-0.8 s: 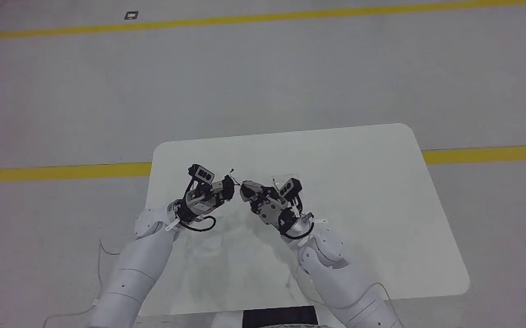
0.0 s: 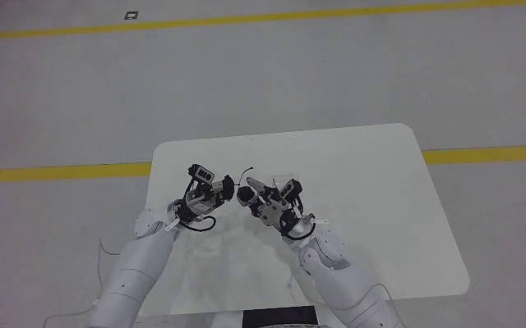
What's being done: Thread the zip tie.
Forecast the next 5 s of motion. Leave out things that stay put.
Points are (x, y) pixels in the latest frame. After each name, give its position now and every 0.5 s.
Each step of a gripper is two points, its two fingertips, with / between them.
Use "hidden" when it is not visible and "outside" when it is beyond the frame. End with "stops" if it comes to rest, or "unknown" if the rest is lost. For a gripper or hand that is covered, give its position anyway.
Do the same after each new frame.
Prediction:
robot's right gripper: (248, 178)/(240, 189) (244, 179)/(237, 187) (243, 179)/(237, 186) (241, 181)/(241, 181) (244, 179)/(244, 179) (247, 178)/(247, 179) (251, 178)/(251, 178) (258, 175)/(258, 175) (263, 173)/(263, 173) (267, 171)/(266, 172) (269, 170)/(269, 171)

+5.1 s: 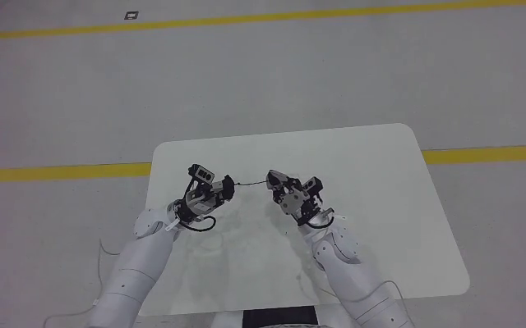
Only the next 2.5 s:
robot's right gripper: (270, 170)/(270, 170) (281, 166)/(280, 166) (294, 158)/(268, 179) (309, 152)/(273, 179) (293, 159)/(281, 173) (310, 153)/(304, 163)

